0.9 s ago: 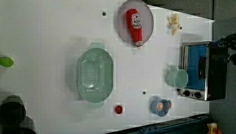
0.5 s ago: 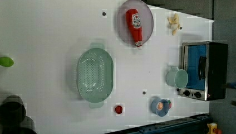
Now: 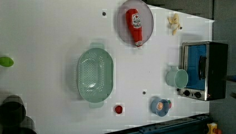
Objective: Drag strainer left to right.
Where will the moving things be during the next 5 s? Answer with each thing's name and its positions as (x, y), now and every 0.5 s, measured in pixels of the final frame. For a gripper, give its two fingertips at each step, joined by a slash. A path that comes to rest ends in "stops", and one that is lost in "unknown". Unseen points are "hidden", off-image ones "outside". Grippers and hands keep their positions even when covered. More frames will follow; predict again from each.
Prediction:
green strainer: (96, 75) (96, 75) (96, 75) (96, 75) (97, 75) (101, 75) (107, 75) (113, 75) (125, 74) (136, 73) (147, 73)
robot gripper: (221, 79)/(230, 95) (146, 72)/(160, 86) (104, 80)/(116, 97) (104, 72)/(112, 90) (104, 65)/(109, 83) (106, 62)/(109, 80) (112, 63)/(114, 80) (117, 64)/(119, 81) (127, 64)/(129, 80) (138, 63)/(139, 79) (148, 63)/(149, 78)

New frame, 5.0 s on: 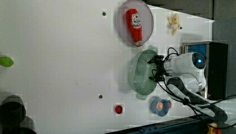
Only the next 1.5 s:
green strainer: (146, 73) (150, 74) (154, 75) (157, 77)
robot gripper: (147, 63)/(149, 78) (153, 63)/(156, 78) (159, 64)/(163, 79) (165, 64)/(170, 80)

